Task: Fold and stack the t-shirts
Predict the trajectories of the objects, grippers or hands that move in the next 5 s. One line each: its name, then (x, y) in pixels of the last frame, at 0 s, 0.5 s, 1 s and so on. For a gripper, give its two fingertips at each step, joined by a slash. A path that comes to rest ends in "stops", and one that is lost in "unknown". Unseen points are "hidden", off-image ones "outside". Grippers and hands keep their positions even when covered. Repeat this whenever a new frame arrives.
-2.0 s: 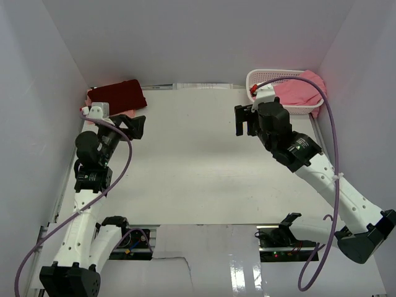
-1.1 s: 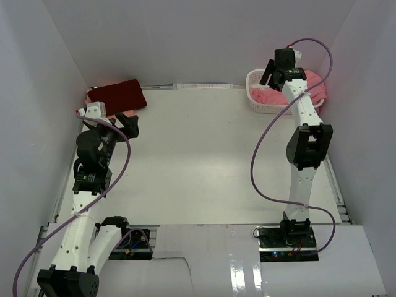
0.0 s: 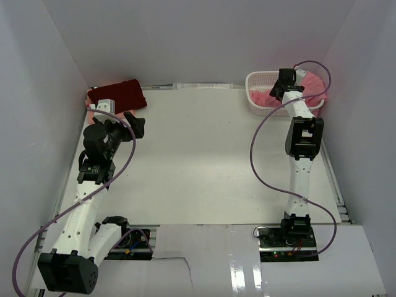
pink t-shirt: (291, 93) (291, 95) (288, 94) (239, 69) (212, 138) (193, 167) (198, 189) stops
white plastic basket: (284, 93) (285, 96) (283, 97) (252, 98) (252, 98) (252, 98) (252, 98) (252, 98) (254, 99) (261, 104) (275, 116)
robot's right gripper: (278, 96)/(291, 103) (288, 105)/(290, 106) (282, 86)/(282, 86) (239, 27)/(239, 27) (203, 108)/(203, 108) (197, 150)/(205, 145) (186, 130)/(201, 122) (207, 108)/(223, 101) (216, 111)/(226, 107) (225, 115)/(226, 114) (238, 121)/(240, 121)

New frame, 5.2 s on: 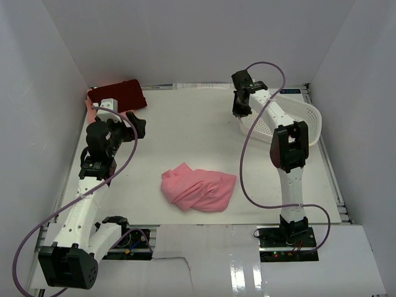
white plastic basket: (280, 120) (286, 122) (287, 122) (288, 121) (290, 119) (291, 116) (301, 109) (304, 109) stops
robot's right gripper: (238, 116)/(240, 116) (250, 77)/(262, 90) (242, 71)/(261, 72) (251, 121)/(267, 112) (256, 134)/(268, 126) (266, 129)/(267, 128) (275, 113)/(276, 113) (266, 106)/(283, 104) (258, 85)/(278, 80) (266, 111)/(282, 112) (288, 151)/(288, 151)

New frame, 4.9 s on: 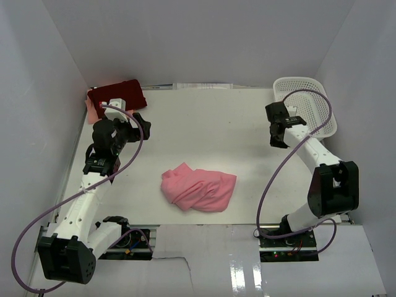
pink t-shirt: (198, 189) (198, 189) (198, 189) (198, 189) (198, 189) (198, 189) (198, 189) (189, 178) (183, 163) (211, 139) (220, 132)
white plastic basket: (304, 109) (304, 109) (303, 105) (302, 100) stops
robot's left gripper: (130, 123)/(150, 123) (131, 122)/(151, 122) (131, 122)/(151, 122) (132, 122)/(152, 123) (143, 127)/(161, 127) (143, 145)/(160, 140) (125, 146)/(136, 132) (127, 150)/(136, 136) (122, 147)/(131, 133) (122, 149)/(132, 136) (123, 149)/(133, 136)
robot's right gripper: (283, 146)/(283, 146) (296, 151)/(296, 151) (306, 144)/(306, 144) (305, 134)/(305, 134) (290, 128)/(292, 128) (228, 155)/(242, 152) (205, 188)/(210, 175) (197, 197)/(199, 188) (173, 132)/(173, 132) (218, 146)/(232, 142) (203, 125)/(216, 119)

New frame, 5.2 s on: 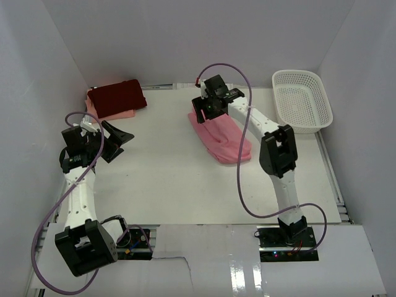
pink t-shirt: (220, 132) (220, 132) (221, 135) (200, 146) (177, 156) (178, 159) (178, 159) (178, 159) (186, 156) (197, 151) (197, 150)
robot's left gripper: (123, 148)/(133, 136) (123, 148)/(133, 136) (123, 149)/(133, 137) (123, 149)/(133, 136) (124, 148)/(133, 136) (132, 150)/(142, 139) (124, 152)/(131, 137) (119, 150)/(125, 135) (120, 152)/(126, 137) stops
robot's right gripper: (199, 121)/(211, 117) (200, 115)/(209, 111) (205, 118)/(205, 118) (174, 133)/(174, 133) (194, 138)/(202, 137) (177, 169)/(183, 162) (170, 170)/(176, 161) (171, 156)/(173, 154) (174, 152)/(174, 152) (220, 140)/(230, 140) (198, 141)/(208, 136)

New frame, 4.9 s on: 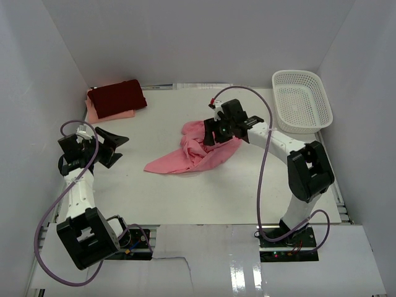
pink t-shirt: (197, 150) (197, 150) (197, 150) (197, 150) (197, 150) (198, 150) (203, 151) (217, 156) (230, 163) stops
robot's left gripper: (121, 153)/(128, 138) (123, 153)/(130, 139) (123, 153)/(130, 139) (122, 153)/(130, 139) (122, 153)/(130, 139) (122, 153)/(130, 140) (123, 154)/(131, 140) (142, 149)/(153, 139) (161, 147)/(175, 138) (179, 150)/(194, 150) (176, 162)/(192, 167)
robot's right gripper: (205, 143)/(215, 140) (195, 142)/(205, 138) (197, 119)/(206, 117) (202, 125)/(210, 122) (212, 126)/(216, 125) (221, 140)/(221, 140) (245, 167)/(245, 167) (282, 162)/(282, 162) (269, 157)/(291, 159) (234, 134)/(253, 135) (231, 129)/(247, 131)

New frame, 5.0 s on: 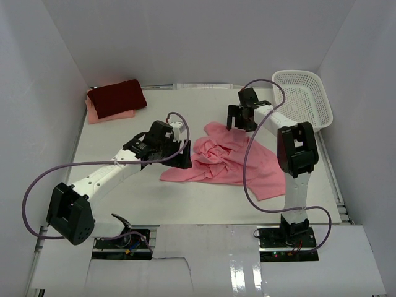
pink t-shirt: (230, 163) (231, 162) (231, 162) (231, 162) (230, 162) (228, 162) (228, 162) (228, 162) (225, 159) (201, 148) (208, 174)
robot's left gripper: (176, 162)/(191, 165) (177, 157)/(193, 164) (187, 157)/(199, 169) (196, 159)/(205, 170) (198, 149)/(198, 149) (174, 154)/(174, 154) (168, 163)/(168, 163) (168, 163)/(168, 163) (158, 154)/(158, 154) (133, 126)/(133, 126) (100, 135)/(100, 135)
robot's right gripper: (230, 129)/(246, 130) (236, 130)/(245, 132) (236, 117)/(239, 118) (233, 116)/(238, 117) (236, 120)/(241, 121) (237, 129)/(248, 130) (242, 128)/(251, 129) (246, 130)/(248, 130) (244, 101)/(244, 101) (261, 91)/(261, 91) (323, 131)/(323, 131)

